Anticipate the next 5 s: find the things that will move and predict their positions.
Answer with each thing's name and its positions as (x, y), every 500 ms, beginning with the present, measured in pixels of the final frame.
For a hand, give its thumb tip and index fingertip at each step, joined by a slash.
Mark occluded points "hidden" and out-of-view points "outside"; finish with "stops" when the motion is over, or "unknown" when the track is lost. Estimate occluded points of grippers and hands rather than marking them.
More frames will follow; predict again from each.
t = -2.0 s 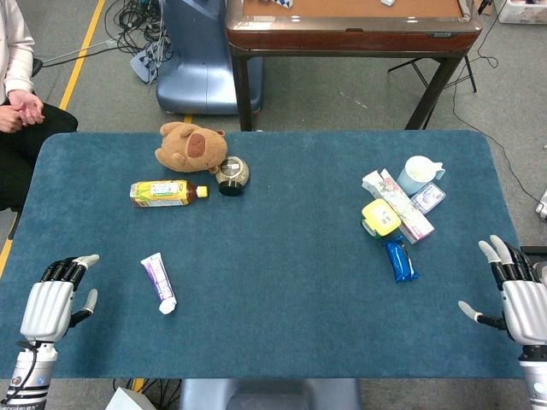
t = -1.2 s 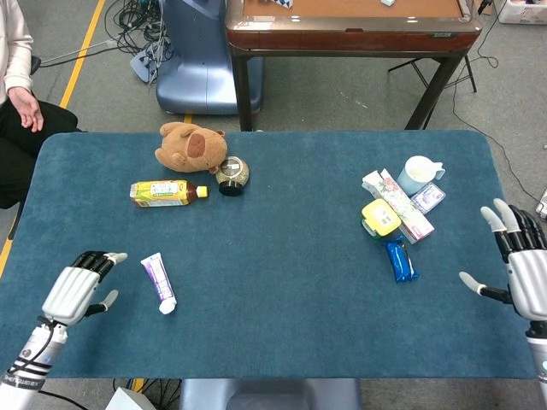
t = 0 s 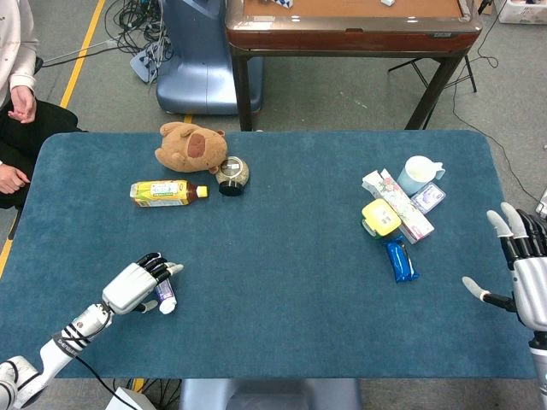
purple and white toothpaste tube: (159, 283) (166, 274) (162, 265) (162, 263) (162, 263) (162, 271) stops
left robot hand: (156, 303)/(181, 267) (162, 286)/(184, 248) (148, 275)/(164, 241) (145, 276)/(158, 243) (144, 279)/(159, 246) (141, 286)/(155, 255) (146, 286)/(157, 255) (154, 284)/(166, 255) (157, 282)/(167, 256) (157, 281)/(165, 258) (158, 282)/(163, 261)
right robot hand: (464, 279)/(489, 213) (473, 281)/(502, 216) (473, 280)/(502, 215) (476, 281)/(505, 217) (480, 283)/(512, 219) (480, 284)/(511, 220) (483, 286)/(515, 222) (485, 287)/(518, 223) stops
human hand on the right: (28, 112)/(12, 114) (29, 112)/(13, 114) (30, 112)/(14, 114) (31, 112)/(14, 114) (32, 112)/(15, 114) (32, 112)/(16, 114) (36, 110)/(29, 117) stops

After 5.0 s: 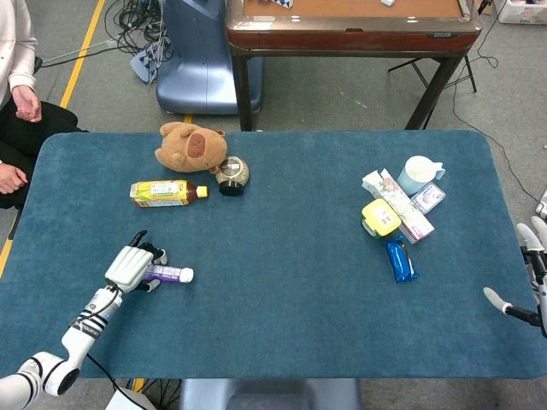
purple and white toothpaste tube: (163, 273) (166, 268) (185, 262) (214, 262) (238, 266) (244, 266) (240, 264) stops
left robot hand: (158, 282)/(163, 261) (160, 277)/(162, 261) (179, 271)/(180, 254) (207, 272)/(209, 255) (232, 275)/(235, 258) (237, 274)/(240, 257) (233, 273)/(236, 256) (230, 271)/(232, 254) stops
right robot hand: (485, 290)/(519, 225) (480, 289)/(511, 225) (410, 286)/(413, 225) (342, 292)/(326, 242) (299, 298)/(285, 249) (285, 302)/(270, 255) (286, 300)/(272, 255) (286, 297)/(274, 252) (283, 296)/(273, 250) (281, 292)/(271, 235) (277, 281)/(269, 214)

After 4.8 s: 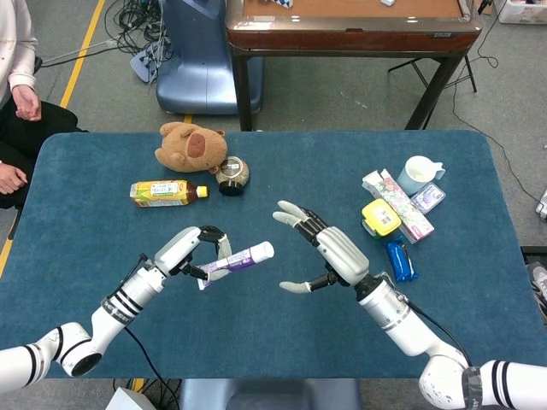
purple and white toothpaste tube: (236, 261) (243, 260) (247, 258) (247, 258) (246, 259) (247, 259) (246, 260) (244, 261) (241, 260) (239, 259) (235, 258)
left robot hand: (228, 272)/(228, 255) (235, 270)/(235, 253) (239, 268)/(239, 252) (239, 268)/(238, 252) (239, 269)/(238, 254) (240, 269)/(239, 255) (241, 269)/(239, 255) (240, 269)/(237, 255) (238, 268)/(235, 254) (236, 267)/(232, 253) (233, 265)/(227, 253)
right robot hand: (281, 284)/(274, 215) (272, 277)/(262, 212) (260, 272)/(247, 211) (253, 272)/(237, 214) (251, 272)/(235, 214) (250, 269)/(234, 212) (247, 268)/(230, 211) (244, 268)/(227, 211) (242, 269)/(223, 210) (239, 272)/(219, 211) (245, 276)/(226, 212)
human hand on the left: (23, 175)/(27, 181) (23, 175)/(27, 181) (23, 175)/(27, 181) (23, 175)/(27, 181) (23, 175)/(27, 181) (23, 175)/(27, 181) (22, 168)/(26, 174) (25, 153)/(29, 159) (36, 145)/(39, 151) (32, 158)/(35, 164) (31, 162)/(34, 169)
human hand on the right: (37, 112)/(32, 119) (37, 112)/(32, 119) (37, 112)/(32, 119) (37, 112)/(32, 119) (36, 112)/(31, 119) (34, 112)/(30, 118) (25, 112)/(22, 117) (19, 113)/(16, 118) (24, 116)/(20, 122) (25, 132)/(21, 139) (30, 138)/(25, 145)

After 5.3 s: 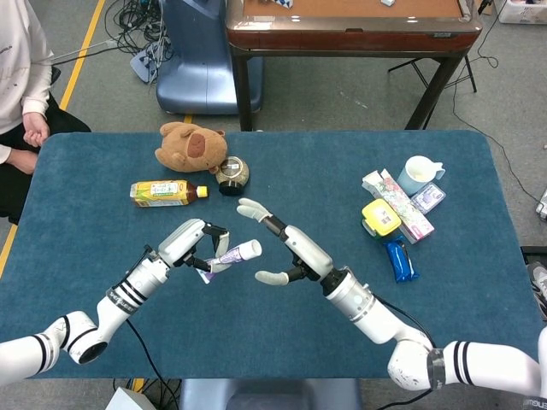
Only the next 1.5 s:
purple and white toothpaste tube: (229, 257) (219, 266) (209, 272) (206, 268)
left robot hand: (229, 265)/(222, 254) (216, 272)/(215, 259) (202, 272)/(209, 257) (182, 259)/(199, 227)
right robot hand: (256, 275)/(238, 209) (285, 265)/(272, 196) (315, 258)/(308, 193) (340, 257)/(338, 195)
human hand on the left: (36, 156)/(38, 165) (32, 151)/(35, 159) (15, 139)/(22, 146) (15, 139)/(25, 143)
human hand on the right: (44, 137)/(38, 143) (39, 135)/(33, 142) (22, 136)/(17, 142) (18, 135)/(15, 142)

